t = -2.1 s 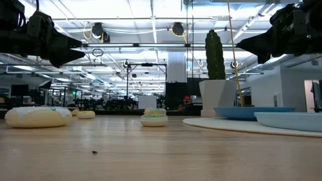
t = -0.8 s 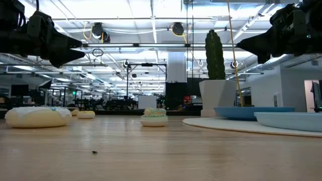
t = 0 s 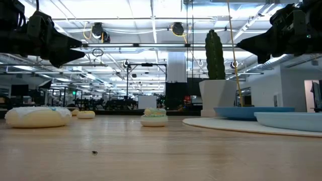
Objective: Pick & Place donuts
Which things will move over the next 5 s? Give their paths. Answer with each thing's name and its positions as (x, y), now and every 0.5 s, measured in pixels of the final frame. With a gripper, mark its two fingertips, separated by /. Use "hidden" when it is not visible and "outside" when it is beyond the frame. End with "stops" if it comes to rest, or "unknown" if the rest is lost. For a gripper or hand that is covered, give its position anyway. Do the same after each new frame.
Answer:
robot's right gripper: (241, 43)/(240, 44) (241, 43)/(240, 44) (242, 35)/(240, 37) (247, 43)/(245, 45) (244, 36)/(242, 39) (249, 27)/(247, 30) outside outside outside outside outside/(312, 127)

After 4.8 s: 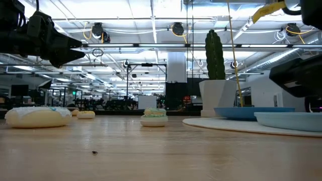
pink frosted donut: hidden (320, 131) (311, 41) (318, 84) hidden hidden hidden hidden hidden hidden hidden
robot's right gripper: outside/(317, 129) outside/(314, 123) (318, 46)/(306, 49) outside outside outside outside outside outside/(307, 29) outside/(265, 6) outside/(260, 8)

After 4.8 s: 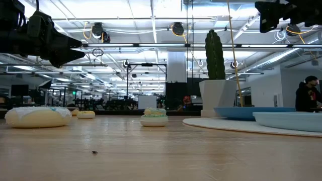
robot's left gripper: (86, 54)/(83, 45) (86, 54)/(83, 45) (86, 54)/(83, 45) (86, 54)/(83, 45) (86, 54)/(83, 45) (86, 54)/(83, 45) (86, 54)/(84, 45) (87, 66)/(86, 57) (79, 94)/(89, 87) (89, 108)/(99, 105) (85, 120)/(93, 121)
robot's right gripper: outside/(259, 5) outside/(264, 7) (259, 16)/(251, 22) (257, 31)/(249, 36) (257, 45)/(249, 49) (257, 40)/(248, 44) stops

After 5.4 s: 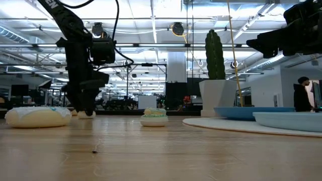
yellow frosted donut: (86, 115) (86, 115) (86, 115) (86, 115) (86, 115) (86, 114) (110, 90) (175, 53) (230, 50) (242, 50) (231, 45)
robot's left gripper: (81, 117)/(89, 118) (81, 117)/(89, 118) (83, 120)/(91, 122) (86, 121)/(93, 122) (81, 122)/(89, 123) (79, 122)/(84, 124) (113, 102)/(114, 100) (181, 48)/(180, 43) (252, 58)/(254, 56) (247, 53)/(251, 53) (238, 41)/(240, 47)

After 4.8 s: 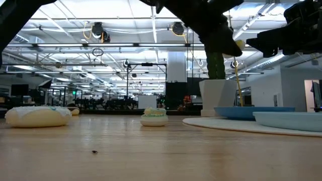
yellow frosted donut: (233, 48) (226, 45) (220, 48) (219, 48) (219, 49) (220, 47) (227, 57) (266, 83) (307, 106) (315, 107) (320, 114)
robot's left gripper: (239, 48)/(242, 53) (230, 44)/(232, 51) (225, 47)/(225, 54) (225, 47)/(225, 54) (224, 49)/(224, 56) (224, 49)/(225, 56) (221, 51)/(222, 55) (218, 46)/(218, 48) (214, 46)/(214, 47) (210, 39)/(210, 40) (206, 45)/(207, 43)
robot's right gripper: (256, 39)/(248, 43) (257, 37)/(248, 42) (242, 40)/(242, 46) (229, 45)/(230, 52) (218, 42)/(220, 49) (217, 44)/(217, 46) (222, 52)/(222, 52) (274, 80)/(273, 80) (290, 93)/(285, 102) (312, 57)/(296, 89) (287, 34)/(262, 60)

